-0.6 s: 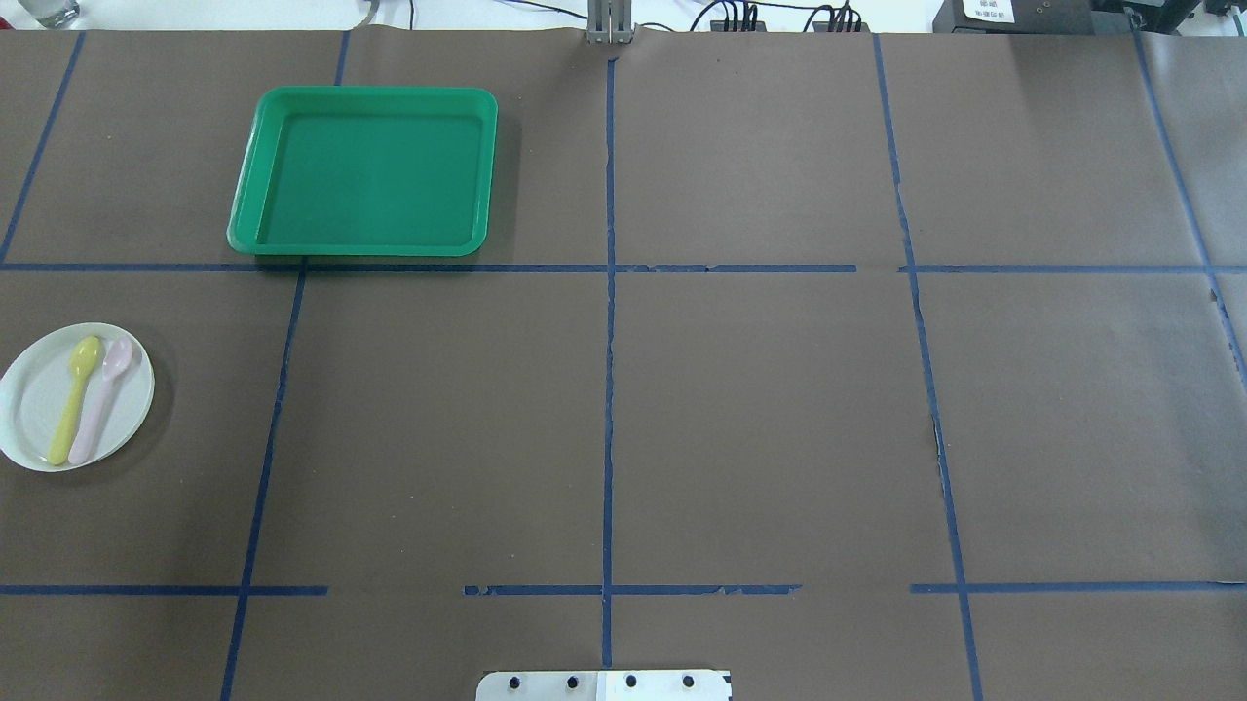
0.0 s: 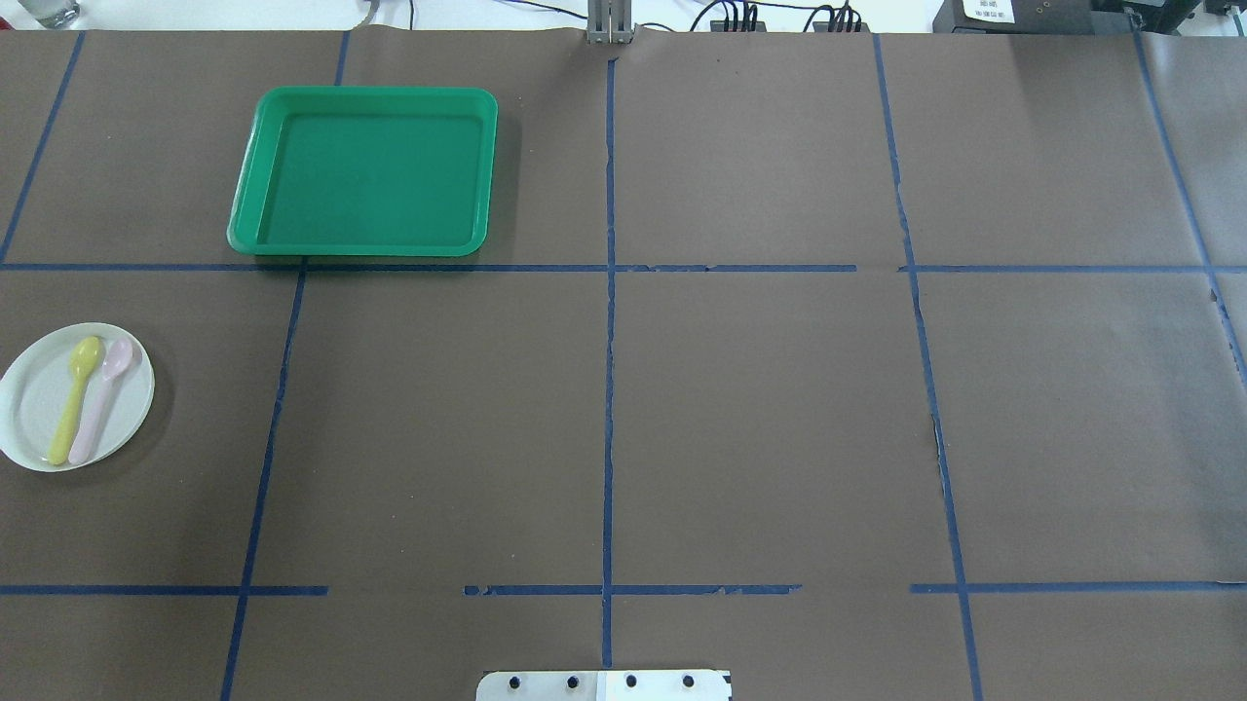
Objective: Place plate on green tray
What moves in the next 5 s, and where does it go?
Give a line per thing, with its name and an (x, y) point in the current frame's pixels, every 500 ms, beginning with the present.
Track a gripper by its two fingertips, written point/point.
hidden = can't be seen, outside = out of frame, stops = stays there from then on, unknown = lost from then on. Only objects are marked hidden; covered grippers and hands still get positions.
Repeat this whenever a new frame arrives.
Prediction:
white plate: (74, 397) (74, 397) (74, 397) (74, 397) (74, 397) (74, 397) (86, 399) (172, 373) (291, 260) (323, 222) (348, 191)
yellow spoon: (74, 397) (74, 397) (74, 397) (74, 397) (74, 397) (74, 397) (84, 399) (174, 375) (289, 264) (319, 227) (342, 196)
pink spoon: (101, 399) (101, 399) (101, 399) (101, 399) (101, 399) (101, 399) (113, 401) (203, 377) (322, 258) (351, 221) (372, 191)
black gripper: outside outside outside (21, 368)/(12, 374) (28, 379)/(18, 385) (39, 393)/(27, 397) (34, 390)/(29, 394) (109, 361)/(106, 364) (221, 266)/(217, 270) (255, 231)/(251, 235) (281, 200)/(277, 204)

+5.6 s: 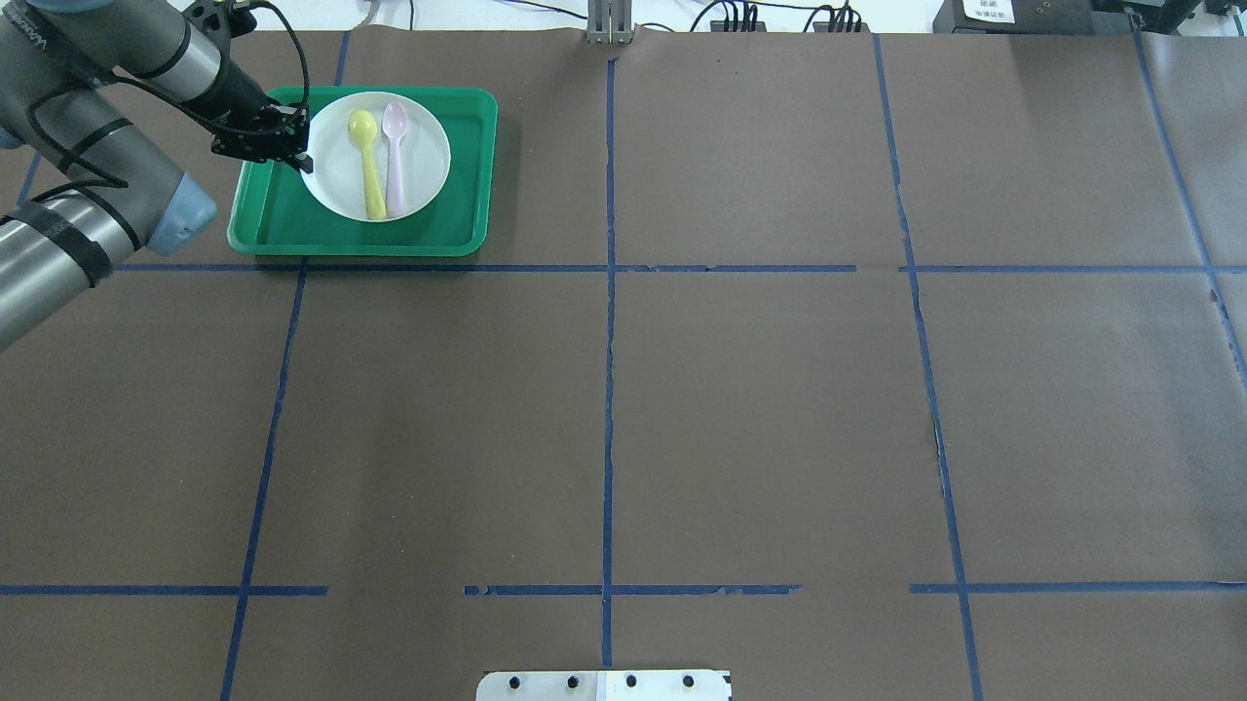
black gripper: (312, 166)/(308, 169) (305, 168)/(301, 172) (281, 164)/(259, 172) (193, 161)/(184, 167) outside outside outside outside outside outside outside

